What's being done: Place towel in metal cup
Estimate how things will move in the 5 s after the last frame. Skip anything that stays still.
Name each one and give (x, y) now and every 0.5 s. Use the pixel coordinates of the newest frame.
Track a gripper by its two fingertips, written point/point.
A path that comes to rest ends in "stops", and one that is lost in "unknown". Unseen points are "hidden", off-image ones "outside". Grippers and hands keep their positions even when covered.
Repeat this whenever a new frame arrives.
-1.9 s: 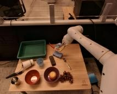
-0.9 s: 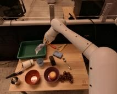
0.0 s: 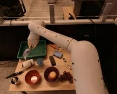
light blue towel: (27, 53) (25, 56) (23, 60) (22, 64) (21, 66) (21, 66) (18, 68) (14, 72) (12, 75) (12, 77) (12, 80)
robot's right gripper: (30, 48)/(29, 48) (28, 52)/(27, 52) (27, 59)/(26, 59) (23, 63)/(22, 63) (22, 60)/(21, 60) (23, 62)/(22, 62) (23, 62)/(22, 62) (14, 66)/(13, 66) (13, 69)/(12, 69) (13, 73)/(12, 73) (14, 76)/(10, 76)

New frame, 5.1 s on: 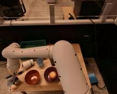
light blue towel: (12, 80) (12, 81) (15, 81) (16, 80) stops
robot's right gripper: (15, 76)/(9, 76) (20, 76)/(4, 77) (20, 76)/(4, 77) (20, 77)/(4, 76) stops

